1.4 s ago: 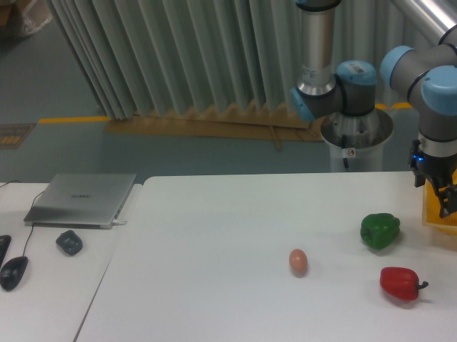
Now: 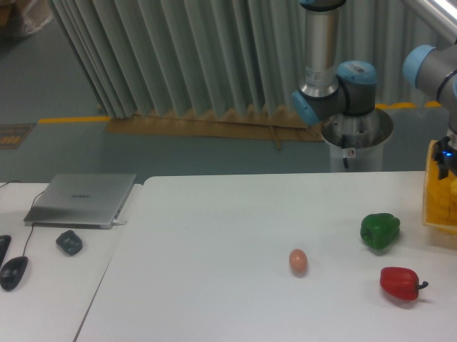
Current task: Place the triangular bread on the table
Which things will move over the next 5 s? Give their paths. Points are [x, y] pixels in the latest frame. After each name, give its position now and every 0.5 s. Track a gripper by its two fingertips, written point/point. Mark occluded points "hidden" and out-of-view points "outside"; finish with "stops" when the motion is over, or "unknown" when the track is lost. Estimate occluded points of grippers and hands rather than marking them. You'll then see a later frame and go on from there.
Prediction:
gripper: outside/[446, 177] outside outside outside outside outside outside outside outside outside outside/[449, 187]

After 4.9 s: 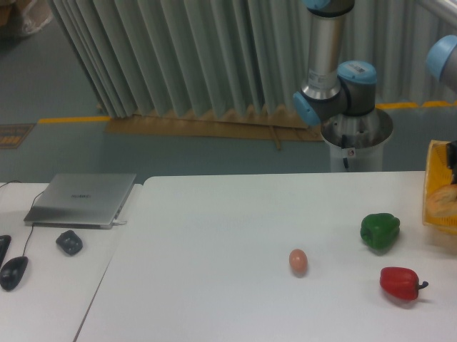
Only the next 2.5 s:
triangular bread: [449, 200] [400, 223] [363, 249] [356, 264] [362, 275] [375, 285]
red bell pepper: [401, 283] [401, 283] [401, 283] [401, 283] [406, 286] [421, 294]
gripper: outside/[456, 184] [411, 212]/[402, 203] [365, 239]/[356, 231] [367, 256]/[357, 248] [368, 263]/[358, 255] [381, 265]/[353, 242]

